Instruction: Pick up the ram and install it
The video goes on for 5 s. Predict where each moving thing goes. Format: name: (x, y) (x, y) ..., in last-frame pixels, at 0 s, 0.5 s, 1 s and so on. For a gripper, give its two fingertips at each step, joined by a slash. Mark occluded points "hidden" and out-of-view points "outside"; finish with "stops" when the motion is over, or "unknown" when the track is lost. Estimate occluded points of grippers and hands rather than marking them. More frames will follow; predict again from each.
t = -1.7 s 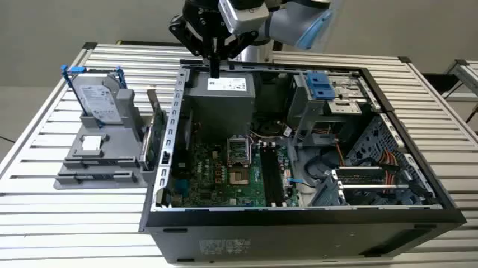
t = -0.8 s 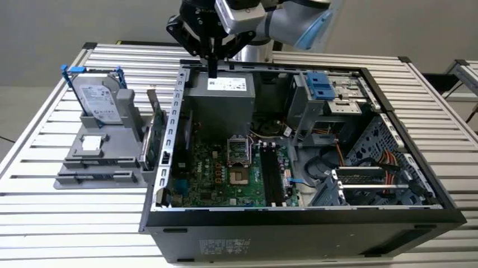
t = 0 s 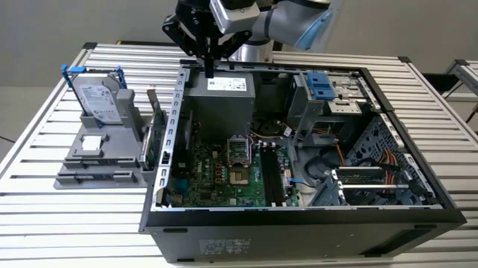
gripper: (210, 75)/(210, 75) (209, 75)/(209, 75) (207, 75)/(207, 75) (206, 75)/(206, 75) (204, 75)/(204, 75) (203, 75)/(203, 75) (201, 75)/(201, 75) (199, 75)/(199, 75) (198, 75)/(198, 75) stops

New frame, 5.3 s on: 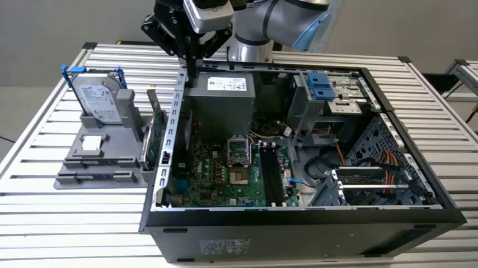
gripper: (193, 74)/(193, 74) (192, 74)/(192, 74) (190, 74)/(190, 74) (189, 75)/(189, 75) (187, 75)/(187, 75) (186, 74)/(186, 74) (184, 75)/(184, 75) (182, 75)/(182, 75) (180, 75)/(180, 75) stops

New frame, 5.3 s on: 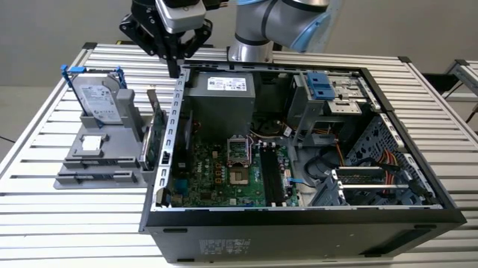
gripper: (176, 75)/(176, 75) (174, 75)/(174, 75) (172, 75)/(172, 75) (170, 75)/(170, 75) (169, 75)/(169, 75) (167, 75)/(167, 75) (165, 75)/(165, 75) (164, 75)/(164, 75) (162, 75)/(162, 75) stops

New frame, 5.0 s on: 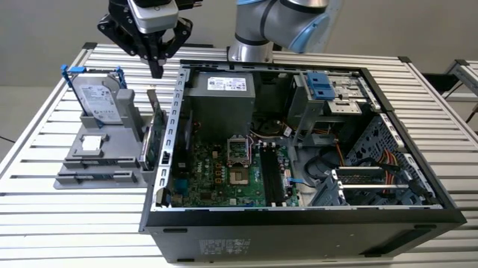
gripper: (159, 75)/(159, 75) (155, 75)/(155, 75) (152, 75)/(152, 75) (149, 74)/(149, 74) (147, 74)/(147, 74) (145, 74)/(145, 74) (143, 74)/(143, 74) (140, 74)/(140, 74) (137, 74)/(137, 74) (134, 74)/(134, 74) (130, 74)/(130, 74)

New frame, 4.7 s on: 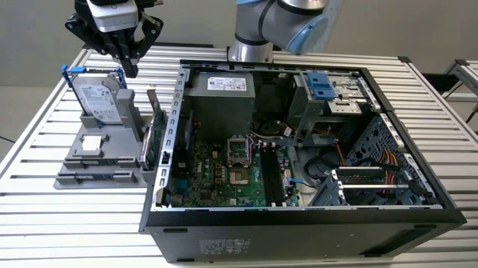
gripper: (133, 74)/(133, 74) (129, 74)/(129, 74) (125, 74)/(125, 74) (121, 73)/(121, 73) (117, 73)/(117, 73) (112, 73)/(112, 73) (107, 73)/(107, 73) (103, 73)/(103, 73) (99, 73)/(99, 73) (95, 73)/(95, 73) (91, 72)/(91, 72)

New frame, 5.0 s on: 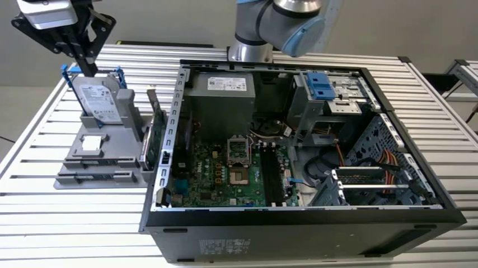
gripper: (91, 72)/(91, 72) (88, 72)/(88, 72) (85, 72)/(85, 72) (82, 72)/(82, 72) (81, 73)/(81, 73) (79, 76)/(79, 76) (77, 78)/(77, 78) (75, 81)/(75, 81) (72, 83)/(72, 83) (70, 84)/(70, 84) (68, 85)/(68, 85)

